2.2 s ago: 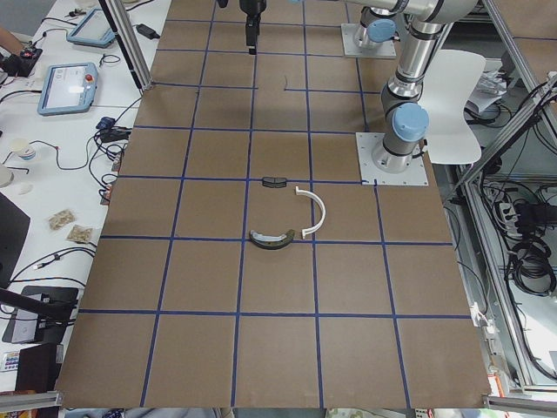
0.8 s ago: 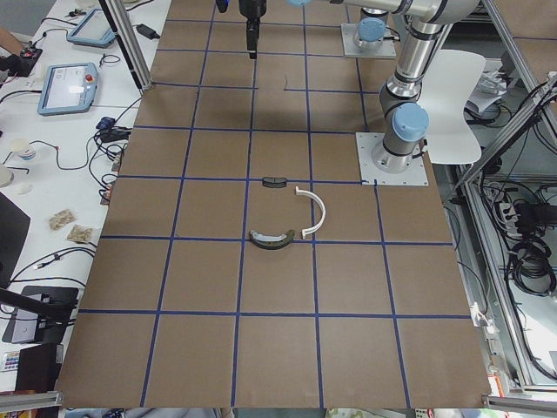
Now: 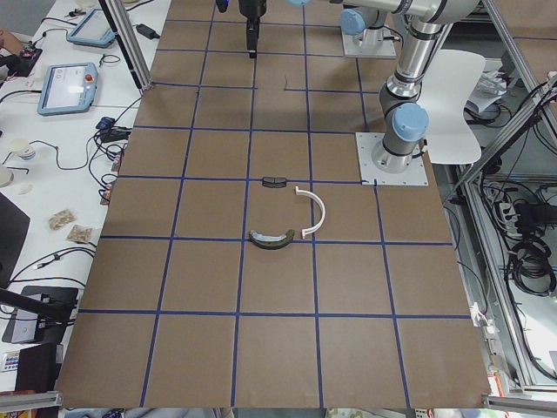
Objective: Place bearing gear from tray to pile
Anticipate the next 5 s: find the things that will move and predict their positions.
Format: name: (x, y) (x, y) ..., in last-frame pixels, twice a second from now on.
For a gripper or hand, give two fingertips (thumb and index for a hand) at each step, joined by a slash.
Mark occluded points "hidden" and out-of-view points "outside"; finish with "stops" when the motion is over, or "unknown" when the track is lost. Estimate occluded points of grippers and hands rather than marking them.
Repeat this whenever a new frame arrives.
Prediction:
small black bearing gear: hidden hidden hidden hidden hidden hidden hidden hidden (236, 46) (244, 69) (249, 85)
robot's right gripper: outside outside outside outside outside outside outside (235, 13)/(232, 11) (235, 50)/(233, 47) (247, 85)/(245, 82) (250, 86)/(248, 79)

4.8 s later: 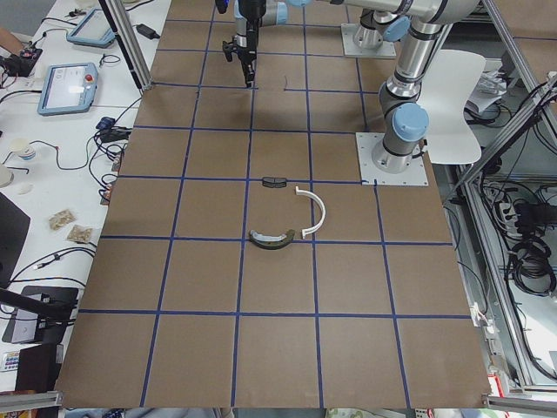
small black bearing gear: (249, 84) (250, 87) (252, 90) (252, 90) (252, 90) (252, 90) (252, 90) hidden hidden (250, 93) (244, 98)
human hand: (24, 55)/(27, 52) (23, 55)/(26, 52) (21, 55)/(24, 52) (15, 53)/(18, 51) (9, 51)/(12, 50) (9, 51)/(11, 50) (10, 52)/(12, 50) (15, 53)/(17, 51) (20, 54)/(22, 52) (23, 55)/(26, 52) (24, 55)/(27, 52)
robot's left gripper: (253, 60)/(255, 41) (253, 60)/(255, 41) (253, 60)/(255, 42) (247, 65)/(248, 46) (243, 69)/(242, 52) (248, 83)/(248, 68) (252, 94)/(252, 80) (254, 96)/(254, 84) (254, 95)/(254, 88) (253, 93)/(253, 90) (245, 99)/(246, 95)
robot's right gripper: (252, 89)/(250, 84) (242, 66)/(239, 54) (238, 18)/(233, 7) outside outside outside outside outside outside outside outside

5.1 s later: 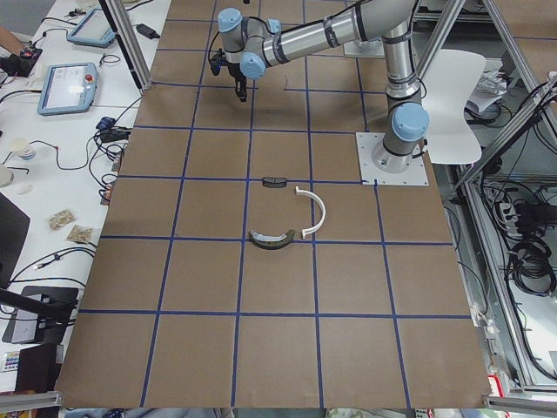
small black bearing gear: (243, 98) (251, 142) (261, 173) (272, 196) (275, 204) stops
human hand: (24, 55)/(27, 52) (24, 55)/(27, 52) (24, 55)/(27, 52) (24, 55)/(27, 52) (24, 55)/(27, 52) (24, 55)/(27, 52) (24, 55)/(27, 52) (26, 49)/(30, 46) (28, 43)/(34, 39) (30, 37)/(36, 34) (33, 33)/(38, 29)
robot's left gripper: (244, 103)/(245, 99) (250, 141)/(251, 136) (266, 187)/(267, 182) (280, 202)/(281, 196) (275, 201)/(276, 193) (247, 161)/(250, 145) (242, 113)/(242, 99) (250, 98)/(249, 86) (257, 93)/(256, 81) (259, 94)/(259, 86) (258, 92)/(258, 88)
robot's right gripper: (248, 5)/(246, 3) (245, 55)/(244, 52) (258, 85)/(257, 82) (255, 82)/(254, 73) (249, 38)/(251, 26) outside outside stops

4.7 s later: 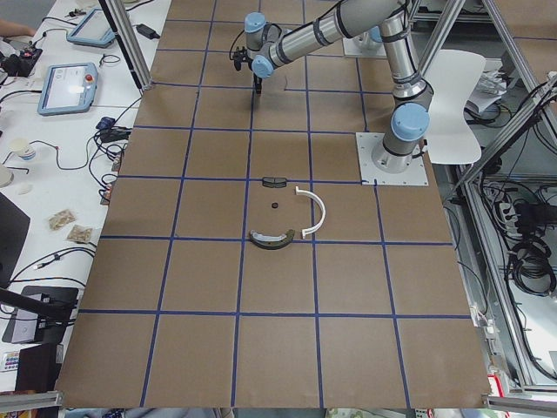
small black bearing gear: (258, 89) (253, 96) (248, 102) (252, 128) (262, 170) (272, 211) stops
human hand: (30, 36)/(37, 32) (34, 32)/(39, 27) (37, 28)/(42, 21) (37, 28)/(42, 21) (34, 32)/(39, 27) (31, 36)/(37, 32) (31, 36)/(37, 32) (31, 36)/(37, 32) (31, 36)/(37, 32) (31, 36)/(37, 32) outside
robot's left gripper: (259, 94)/(259, 87) (258, 91)/(258, 88) (252, 93)/(252, 89) (249, 131)/(250, 126) (267, 182)/(268, 177) (277, 212)/(279, 207) (278, 214)/(279, 209) (275, 212)/(276, 206) (274, 212)/(275, 207) (268, 211)/(271, 199) (249, 177)/(253, 163)

